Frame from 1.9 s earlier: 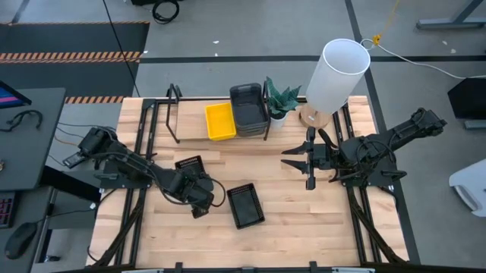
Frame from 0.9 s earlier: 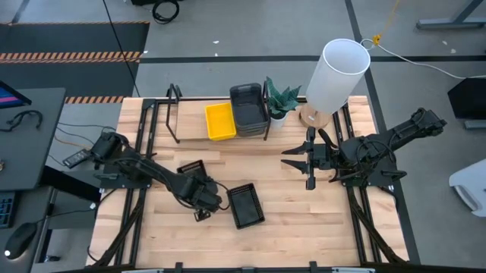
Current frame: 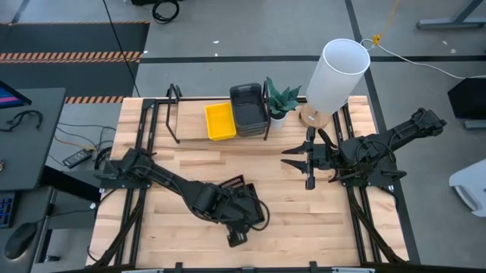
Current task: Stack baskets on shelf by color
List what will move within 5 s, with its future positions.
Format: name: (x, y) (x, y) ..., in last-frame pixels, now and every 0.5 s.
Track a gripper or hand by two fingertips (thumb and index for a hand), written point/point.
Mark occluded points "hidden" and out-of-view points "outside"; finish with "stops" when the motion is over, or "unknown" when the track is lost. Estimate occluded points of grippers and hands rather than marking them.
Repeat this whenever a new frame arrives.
black perforated basket: (238, 198) (235, 197) (232, 196) (230, 195) (230, 195) (230, 195) (226, 192) (208, 171) (190, 151) (187, 136) (187, 122)
black perforated basket: (245, 206) (240, 203) (235, 200) (231, 198) (231, 198) (230, 197) (226, 193) (208, 173) (190, 153) (187, 138) (187, 124)
robot's left gripper: (241, 218)/(241, 218) (249, 226)/(249, 226) (236, 212)/(236, 212) (231, 210)/(232, 216) (236, 210)/(238, 222) (234, 211)/(234, 217) (229, 209)/(229, 210) (216, 187)/(216, 188) (193, 168)/(193, 169) (193, 152)/(193, 153) (197, 136)/(197, 137)

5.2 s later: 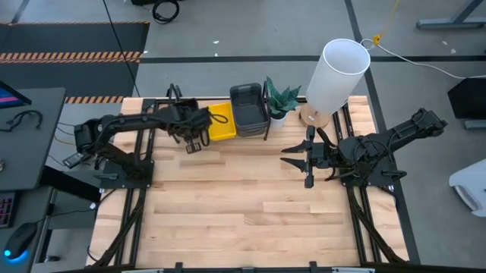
robot's left gripper: (194, 131)/(195, 133) (195, 131)/(197, 138) (194, 137)/(195, 140) (190, 131)/(191, 139) (197, 130)/(198, 138) (218, 138)/(218, 144) (216, 132)/(217, 138) (214, 128)/(215, 133) (212, 129)/(214, 134) (207, 129)/(209, 134) (206, 148)/(208, 153)

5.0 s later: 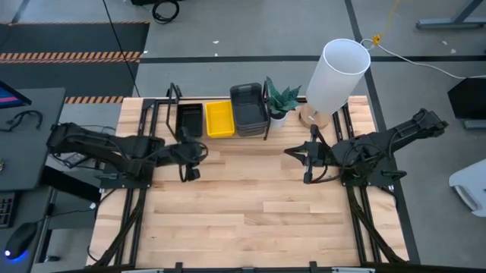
human hand: outside outside outside outside outside outside outside outside (0, 255)/(11, 242) (3, 241)/(23, 220) (4, 241)/(26, 222)
robot's left gripper: (206, 148)/(208, 153) (199, 145)/(201, 150) (193, 148)/(194, 153) (192, 152)/(193, 158) stops
robot's right gripper: (283, 152)/(284, 151) (297, 144)/(297, 144) (311, 141)/(311, 141) (306, 148)/(306, 148) stops

